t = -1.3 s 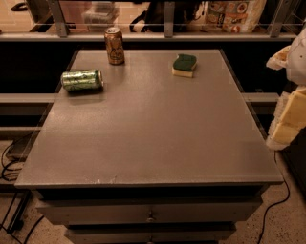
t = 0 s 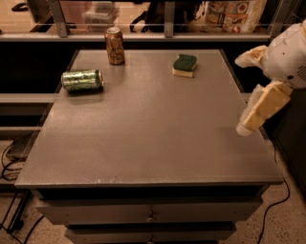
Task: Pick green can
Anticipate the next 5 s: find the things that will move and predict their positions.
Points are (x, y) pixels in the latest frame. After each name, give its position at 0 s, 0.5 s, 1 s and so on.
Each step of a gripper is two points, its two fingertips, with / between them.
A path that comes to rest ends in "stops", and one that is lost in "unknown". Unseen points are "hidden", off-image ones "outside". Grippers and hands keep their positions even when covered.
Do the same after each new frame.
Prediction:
robot gripper: (241, 132)/(236, 62) (191, 116)/(189, 54) (168, 109)/(170, 51) (158, 106)/(164, 50) (149, 103)/(158, 50) (136, 98)/(146, 51) (130, 97)/(141, 53) (122, 98)/(134, 57) (104, 99)/(118, 61) (90, 98)/(103, 64) (81, 94)/(90, 69)

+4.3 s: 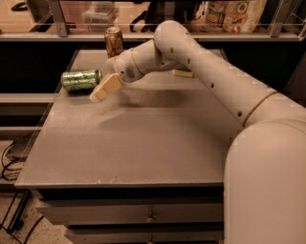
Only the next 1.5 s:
green can: (82, 81) (79, 82) (75, 83) (82, 75)
robot gripper: (93, 99)/(107, 63) (84, 95)/(94, 67) (75, 91)/(81, 72) (82, 81)/(88, 64)

